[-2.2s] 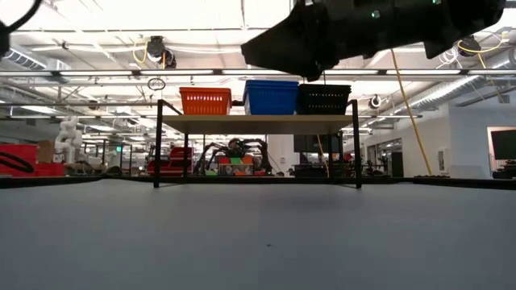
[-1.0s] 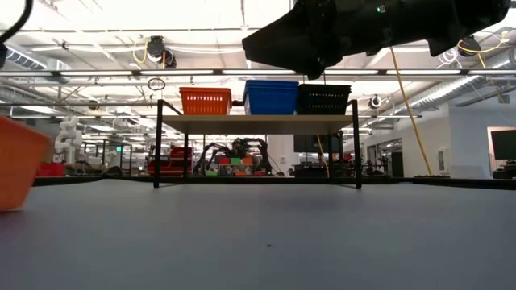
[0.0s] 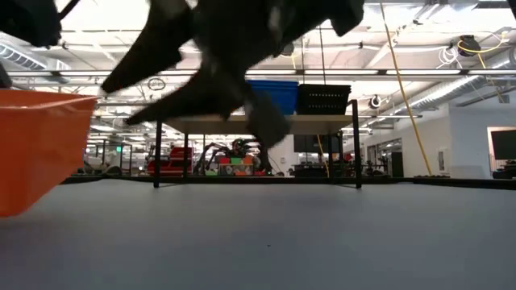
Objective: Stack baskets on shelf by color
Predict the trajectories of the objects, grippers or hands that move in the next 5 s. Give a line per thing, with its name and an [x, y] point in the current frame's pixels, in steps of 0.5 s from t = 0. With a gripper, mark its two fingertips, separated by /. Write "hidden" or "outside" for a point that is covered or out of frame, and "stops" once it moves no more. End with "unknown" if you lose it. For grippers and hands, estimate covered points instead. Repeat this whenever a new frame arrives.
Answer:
orange plastic basket: [20, 147] [39, 140] [36, 149] [56, 143] [78, 132] [149, 34] hidden [219, 29] [214, 47] [208, 39] [202, 55]
robot's left gripper: outside outside outside outside [32, 88]/[27, 80] [53, 46]/[42, 20] [87, 94]/[82, 88] [118, 135]/[118, 136] [125, 141]/[128, 141] [122, 152]/[128, 153] [122, 155]/[128, 156]
robot's right gripper: [119, 100]/[102, 72] [129, 113]/[117, 95] [138, 107]/[126, 92] [137, 124]/[113, 93] [143, 135]/[141, 133] outside outside [220, 36]/[220, 36] [219, 46]/[219, 46] [212, 40]/[212, 40] [208, 57]/[208, 57]

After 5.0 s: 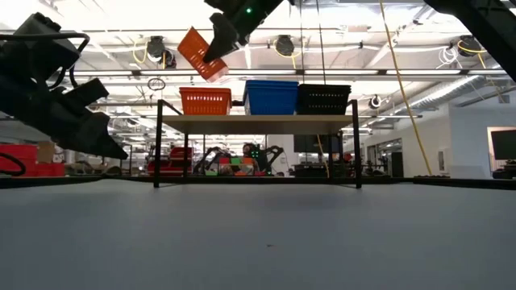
orange plastic basket: [202, 55] [214, 68] [207, 95] stops
robot's left gripper: [122, 155]/[128, 156] [127, 151]/[133, 152] [128, 153]/[133, 153] [131, 150]/[135, 149] [141, 74]/[141, 72] [138, 68]/[138, 68] [137, 65]/[137, 65] [132, 71]/[132, 70] [131, 71]/[131, 70] [123, 56]/[123, 56] [124, 60]/[124, 59]
robot's right gripper: [208, 57]/[208, 57] [217, 67]/[218, 67] [217, 68]/[220, 68] [215, 49]/[219, 50] [270, 16]/[271, 22] [351, 29]/[349, 32] [372, 55]/[372, 56] [391, 49]/[391, 49] [402, 31]/[402, 31] [407, 28]/[407, 28] [420, 24]/[420, 24]

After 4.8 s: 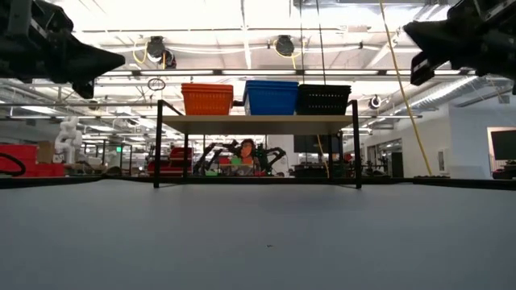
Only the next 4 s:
robot's left gripper: [124, 58]/[124, 57] [125, 63]/[124, 63] [126, 68]/[125, 66] stops
robot's right gripper: [406, 32]/[406, 32] [409, 47]/[409, 47] [410, 56]/[410, 56] [410, 49]/[410, 49] stops

